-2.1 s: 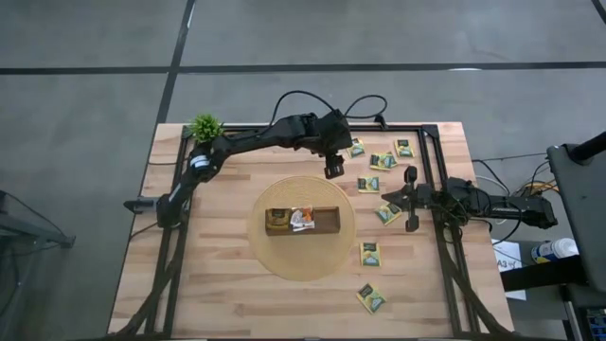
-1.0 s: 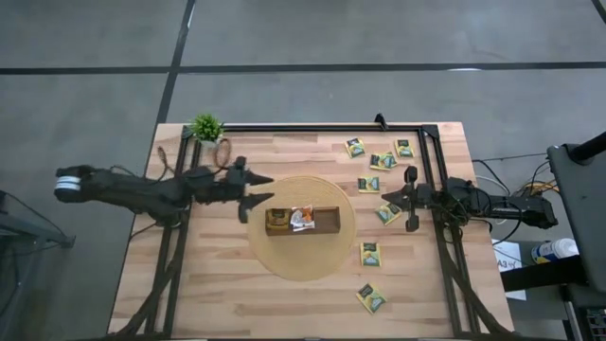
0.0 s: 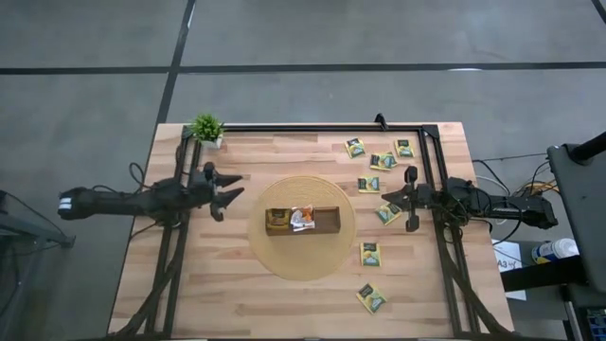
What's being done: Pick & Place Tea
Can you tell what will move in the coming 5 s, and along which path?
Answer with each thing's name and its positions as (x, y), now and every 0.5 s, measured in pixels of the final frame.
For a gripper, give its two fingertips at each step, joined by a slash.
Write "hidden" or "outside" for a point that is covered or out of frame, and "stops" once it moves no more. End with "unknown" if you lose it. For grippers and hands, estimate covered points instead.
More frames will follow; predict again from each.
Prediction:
robot's right gripper: (382, 197)/(382, 197) (382, 197)/(382, 197) (382, 197)/(382, 197) (389, 188)/(389, 188) (434, 167)/(434, 167) (430, 166)/(430, 165) (388, 164)/(388, 164) (369, 140)/(369, 140) (359, 147)/(359, 147) (356, 155)/(359, 148) (351, 152)/(362, 142)

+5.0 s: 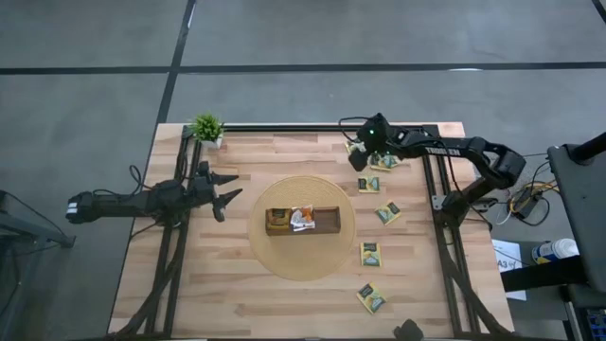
robot's right gripper: (351, 152)/(362, 142) (352, 154)/(363, 146) (354, 157)/(364, 150) (355, 155)/(362, 149) (358, 152)/(359, 152) (359, 157)/(359, 157) (361, 159)/(361, 159) (358, 155)/(358, 155) (355, 154)/(357, 151) (348, 150)/(355, 144) (348, 148)/(357, 143)

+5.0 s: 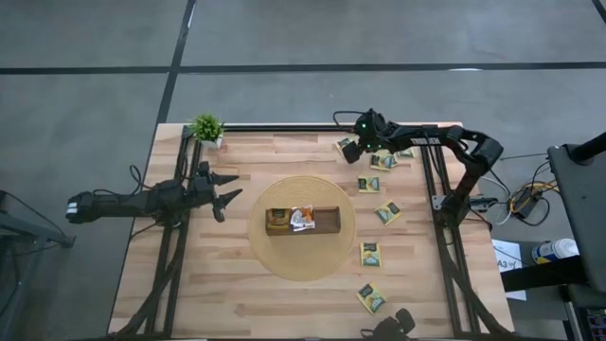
yellow-green tea packet: (346, 146) (342, 146) (339, 153) (337, 159) (337, 162) (337, 162) (337, 162) (337, 161) (341, 158) (341, 153) (343, 169)
robot's right gripper: (348, 148)/(357, 143) (342, 152)/(350, 147) (347, 149)/(347, 149) (345, 148)/(345, 148) (349, 158)/(349, 158) (346, 157)/(348, 154) (337, 160)/(345, 151) (338, 162)/(345, 155) (342, 158)/(342, 158) (341, 154)/(341, 154) (345, 169)/(345, 169)

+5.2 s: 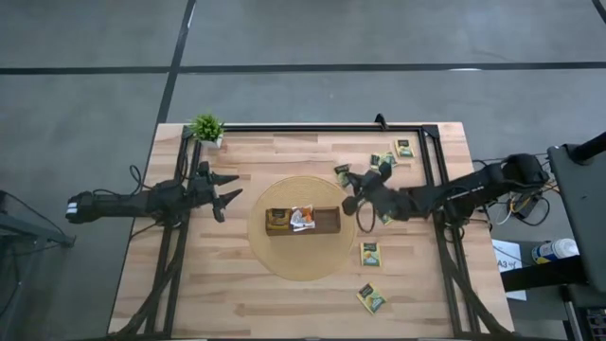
yellow-green tea packet: (344, 175) (332, 198) (330, 203) (327, 208) (326, 211) (325, 211) (324, 213) stops
robot's right gripper: (346, 174)/(346, 174) (334, 196)/(334, 196) (327, 209)/(327, 209) (328, 209)/(328, 209) (329, 207)/(330, 207) (327, 207)/(327, 207) (325, 208)/(330, 205) (324, 208)/(333, 202) (322, 217)/(326, 206) (324, 208)/(327, 198) (328, 208)/(330, 198)

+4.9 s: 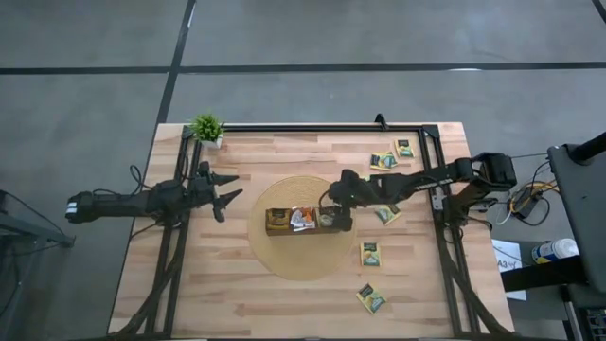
robot's right gripper: (327, 208)/(328, 197) (329, 208)/(330, 200) (330, 209)/(331, 203) (332, 207)/(332, 206) (328, 204)/(328, 204) (327, 206)/(328, 204) (324, 212)/(325, 205) (325, 207)/(325, 207) (325, 206)/(325, 206) (326, 211)/(326, 211) (326, 205)/(326, 205)

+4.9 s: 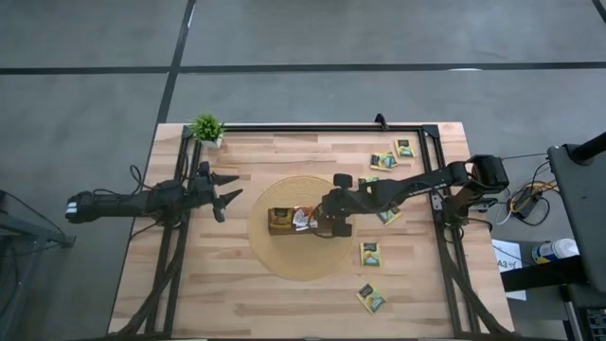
yellow-green tea packet: (368, 185) (368, 185) (368, 185) hidden (368, 185) (368, 185) (367, 182) (364, 178) (358, 182) (350, 190) (340, 198)
robot's right gripper: (326, 206)/(326, 206) (326, 203)/(326, 199) (326, 205)/(328, 194) (347, 201)/(350, 191) (369, 187)/(376, 180) (373, 186)/(381, 181) (370, 186)/(376, 182) (370, 180)/(370, 180) (363, 178)/(363, 177) (356, 187)/(356, 187) (343, 196)/(343, 196)

